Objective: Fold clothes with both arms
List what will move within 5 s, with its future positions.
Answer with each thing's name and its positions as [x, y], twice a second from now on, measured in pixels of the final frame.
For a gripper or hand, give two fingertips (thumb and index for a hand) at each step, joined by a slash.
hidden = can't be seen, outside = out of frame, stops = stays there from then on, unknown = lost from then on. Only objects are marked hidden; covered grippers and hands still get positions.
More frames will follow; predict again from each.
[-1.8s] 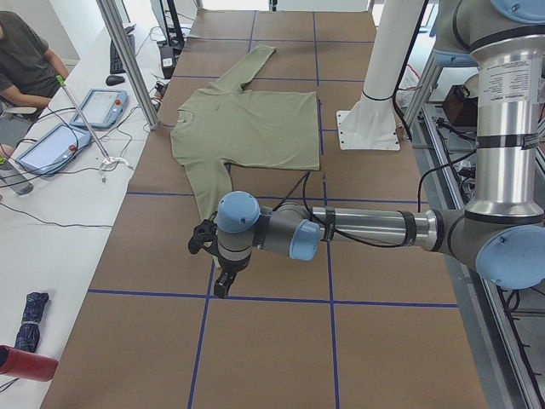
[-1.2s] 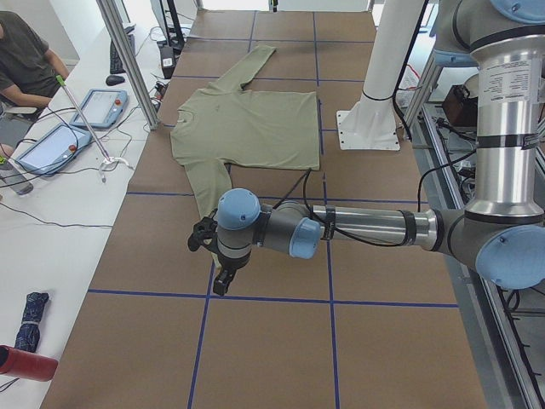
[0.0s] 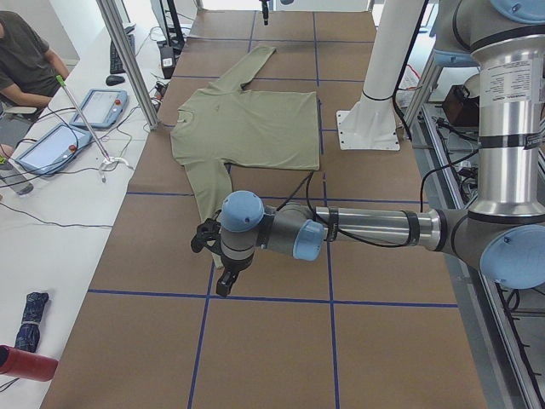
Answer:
robot's right gripper: [268, 27]/[266, 21] [261, 44]/[262, 38] [261, 48]/[262, 42] [260, 49]/[262, 44] [261, 50]/[262, 46] [261, 48]/[261, 48] [258, 45]/[258, 45] [253, 50]/[253, 50] [239, 74]/[239, 74] [231, 103]/[231, 103] [224, 121]/[224, 121]

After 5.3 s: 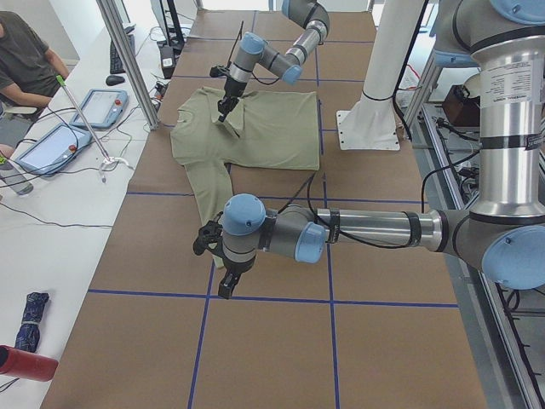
hand on the left: [51, 100]/[54, 104] [50, 96]/[54, 101] [49, 93]/[54, 98] [47, 89]/[52, 94] [37, 84]/[42, 90] [33, 82]/[38, 88] [40, 86]/[44, 92] stops
robot's left gripper: [228, 292]/[243, 265] [229, 293]/[244, 265] [227, 283]/[243, 256] [232, 271]/[243, 245] [226, 272]/[235, 248] [222, 271]/[229, 250] [222, 272]/[227, 255] [223, 269]/[227, 255] stops
robot's right gripper: [220, 123]/[221, 123] [216, 129]/[216, 129] [215, 133]/[220, 131] [215, 124]/[225, 120] [222, 93]/[231, 91] [233, 70]/[241, 68] [238, 65]/[246, 62] stops

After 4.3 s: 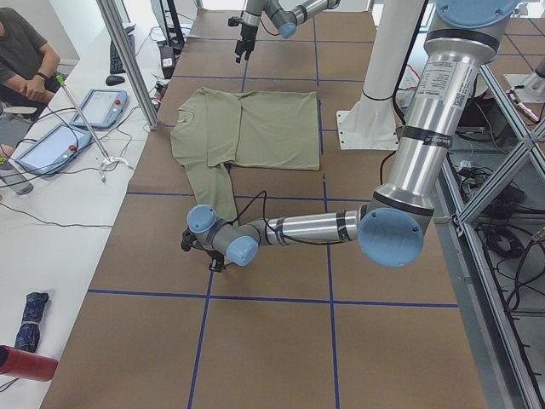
olive green long-sleeve shirt: [238, 139] [238, 138] [239, 138] [239, 137] [241, 134] [243, 131] stops
robot's left gripper: [223, 267]/[228, 254] [223, 265]/[227, 253] [220, 257]/[221, 255] [216, 217]/[216, 217] [226, 138]/[226, 138] [229, 87]/[229, 86] [237, 79]/[237, 78] [239, 86]/[239, 85] [243, 86]/[241, 74] [244, 99]/[244, 83] [245, 118]/[246, 103]
robot's right gripper: [239, 65]/[247, 62] [239, 65]/[247, 62] [239, 65]/[247, 62] [239, 64]/[247, 62] [245, 57]/[251, 53] [253, 48]/[258, 45] [254, 44]/[259, 41] [254, 43]/[259, 40] [253, 43]/[259, 41] [263, 62]/[270, 60] [292, 91]/[299, 87]

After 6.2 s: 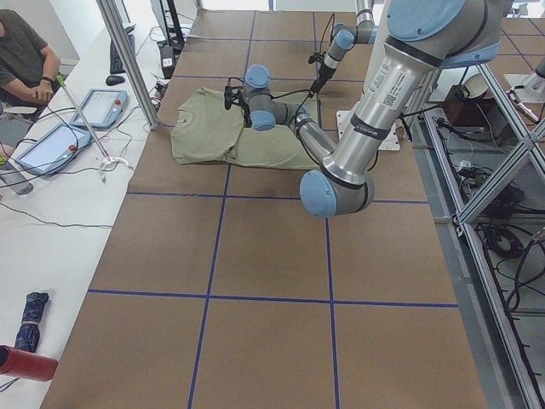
robot's left gripper: [246, 125]/[246, 111] [246, 127]/[246, 113] [246, 127]/[246, 113] [246, 130]/[246, 115] [257, 140]/[254, 126] [293, 160]/[289, 146] [311, 168]/[306, 156] [313, 169]/[309, 160] [316, 171]/[312, 161] [316, 169]/[314, 164] [318, 158]/[318, 157]

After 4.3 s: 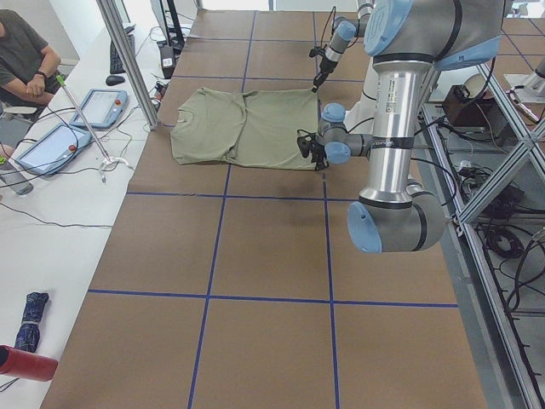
olive green long-sleeve shirt: [244, 129] [248, 126] [251, 124] [247, 125] [244, 127] [239, 129] [232, 129] stops
hand on the left: [46, 92]/[53, 97] [46, 92]/[53, 98] [46, 93]/[53, 98] [46, 94]/[52, 99] [47, 95]/[52, 100] [50, 87]/[54, 92] [60, 61]/[66, 65] [66, 60]/[71, 64] [71, 58]/[77, 63] [75, 60]/[81, 64] [77, 64]/[83, 67]
hand on the right: [27, 86]/[31, 95] [29, 88]/[33, 97] [32, 90]/[35, 100] [37, 89]/[39, 98] [42, 88]/[44, 97] [47, 74]/[47, 79] [48, 33]/[48, 28] [42, 26]/[43, 20] [36, 19]/[37, 12] [29, 14]/[29, 7] [21, 10]/[19, 4]
robot's left gripper: [316, 171]/[313, 162] [316, 165]/[315, 165] [331, 145]/[331, 144] [331, 128]/[331, 128] [308, 124]/[308, 123] [267, 128]/[267, 127] [234, 140]/[233, 139] [216, 152]/[216, 151] [208, 159]/[208, 158] stops
robot's right gripper: [314, 94]/[314, 93] [314, 94]/[314, 93] [320, 83]/[320, 83] [317, 70]/[317, 70] [301, 75]/[301, 75] [275, 72]/[275, 72] [241, 73]/[242, 73] [222, 83]/[222, 83] [214, 86]/[214, 86] [211, 85]/[212, 84] [212, 89]/[215, 87]

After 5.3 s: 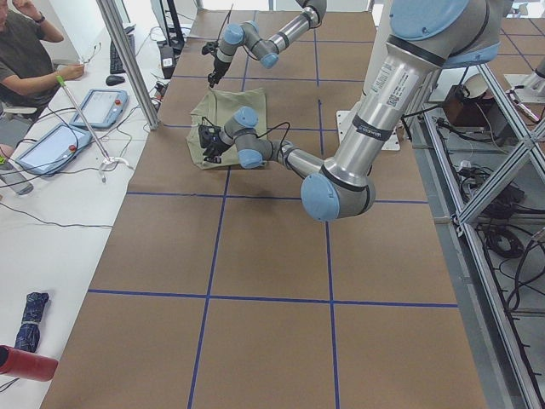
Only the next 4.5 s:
olive green long-sleeve shirt: [228, 129] [228, 129] [228, 129] [228, 129] [228, 129] [228, 129] [231, 128] [248, 122] [264, 116] [279, 111]
hand on the right: [17, 9]/[14, 2] [25, 17]/[22, 11] [32, 24]/[28, 19] [12, 11]/[5, 6] [5, 12]/[1, 6] [8, 11]/[3, 5] [13, 10]/[7, 4] [24, 16]/[20, 9] [35, 21]/[32, 14] [44, 26]/[43, 19]
robot's left gripper: [205, 160]/[204, 155] [202, 157]/[201, 152] [202, 157]/[201, 152] [202, 157]/[201, 151] [202, 157]/[201, 152] [202, 157]/[201, 152] [202, 157]/[201, 152] [208, 147]/[207, 142] [229, 133]/[228, 127] [239, 130]/[237, 123]
robot's right gripper: [214, 88]/[217, 85] [234, 81]/[240, 77] [249, 87]/[256, 84] [252, 90]/[260, 86] [256, 93]/[263, 89] [258, 93]/[264, 90] [262, 91]/[263, 91] [282, 81]/[283, 80] [313, 83]/[314, 82] [332, 87]/[333, 87]

